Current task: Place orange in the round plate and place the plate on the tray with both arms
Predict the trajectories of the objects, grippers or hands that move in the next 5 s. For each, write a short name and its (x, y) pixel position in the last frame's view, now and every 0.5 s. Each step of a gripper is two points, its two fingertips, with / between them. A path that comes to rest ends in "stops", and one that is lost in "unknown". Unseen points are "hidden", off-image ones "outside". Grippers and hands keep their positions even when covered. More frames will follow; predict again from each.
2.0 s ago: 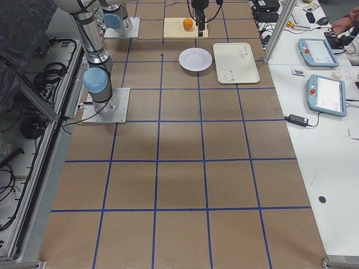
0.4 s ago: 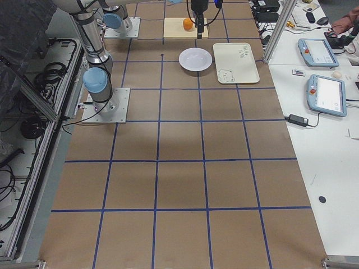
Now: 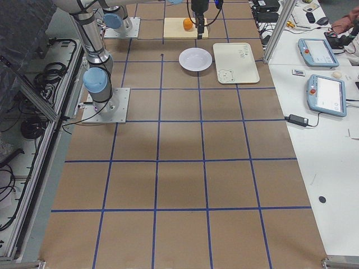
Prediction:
orange: (188, 24) (188, 24) (188, 24) (188, 23) (189, 23) (189, 23) (191, 31) (194, 42) (194, 53) (193, 58) (193, 58)
robot's left gripper: outside outside outside (187, 9)/(188, 16) (188, 18)/(189, 25) (189, 20)/(189, 26) (191, 24)/(193, 29) (193, 37)/(197, 42) (193, 52)/(197, 55) (195, 48)/(200, 53) (198, 23)/(202, 29)

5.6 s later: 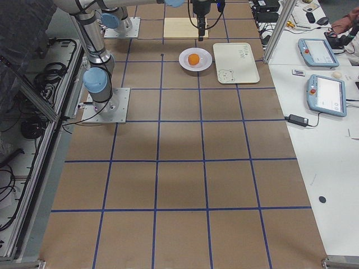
orange: (194, 59) (194, 59) (194, 59) (194, 59) hidden hidden hidden hidden (194, 55) (198, 51) (201, 47)
round white plate: (195, 59) (195, 59) (195, 59) (195, 59) (195, 59) (195, 59) (195, 59) (195, 58) (197, 57) (201, 54) (204, 51)
robot's right gripper: (200, 30)/(201, 41) (200, 29)/(201, 42) (202, 37)/(201, 51) (207, 49)/(206, 63) (201, 56)/(200, 71) (197, 58)/(197, 72) (196, 59)/(196, 73) (195, 57)/(195, 70) (194, 60)/(194, 66) (195, 63)/(195, 64) (198, 59)/(197, 60)

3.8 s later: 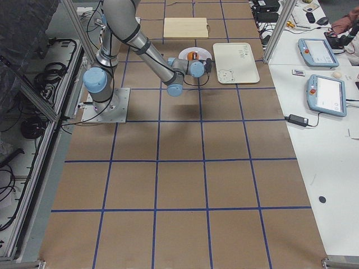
orange: (192, 57) (196, 53) (200, 49) (203, 45) (220, 47) (229, 50) (229, 53) (229, 55) stops
round white plate: (195, 58) (199, 56) (203, 53) (206, 50) (224, 53) (232, 55) (233, 58) (233, 61) stops
robot's right gripper: (194, 58)/(194, 69) (195, 62)/(195, 64) (196, 61)/(196, 62) (203, 56)/(202, 58) (223, 56)/(222, 58) (232, 62)/(231, 63) (231, 65)/(231, 66) (231, 65)/(230, 68) (235, 70)/(233, 80) (233, 72)/(232, 82) (219, 57)/(219, 66)

